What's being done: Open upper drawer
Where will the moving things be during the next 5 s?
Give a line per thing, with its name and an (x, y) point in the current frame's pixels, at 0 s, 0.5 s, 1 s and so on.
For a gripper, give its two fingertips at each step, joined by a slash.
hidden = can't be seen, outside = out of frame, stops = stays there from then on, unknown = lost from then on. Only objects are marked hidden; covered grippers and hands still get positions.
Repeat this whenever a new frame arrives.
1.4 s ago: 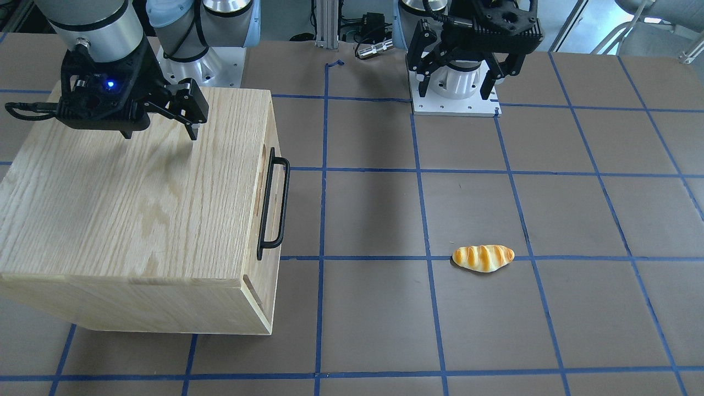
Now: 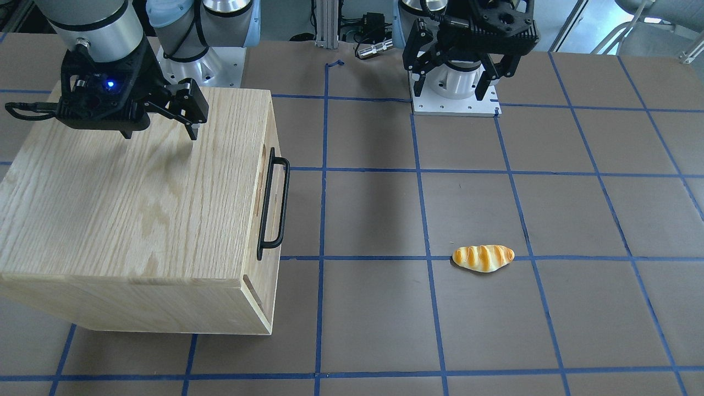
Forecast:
wooden drawer with black handle: (192, 209) (192, 209) (192, 209) (192, 209) (192, 209) (194, 209) (216, 209) (238, 209) (268, 209) (300, 209) (328, 209)
robot's left gripper: (476, 98)/(420, 95) (469, 102)/(414, 98) (446, 137)/(392, 133) (368, 184)/(317, 174) (329, 205)/(280, 193) (327, 213)/(280, 199) (337, 215)/(290, 201) (372, 220)/(326, 210) (412, 225)/(365, 218) (454, 227)/(408, 224) (484, 180)/(432, 179)

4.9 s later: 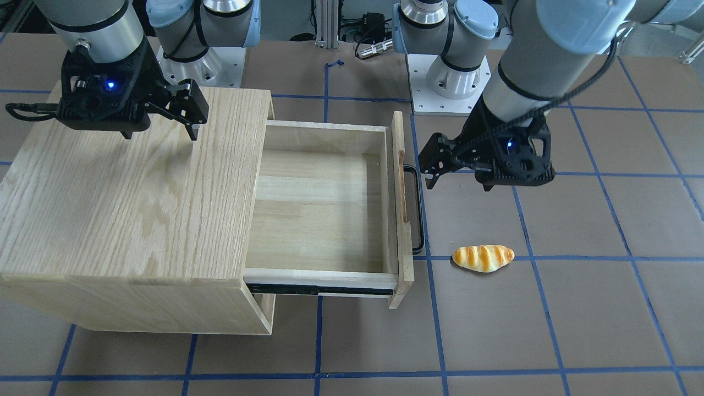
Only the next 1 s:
robot's left gripper: (482, 188)/(431, 187) (491, 125)/(436, 123) (492, 126)/(437, 124)

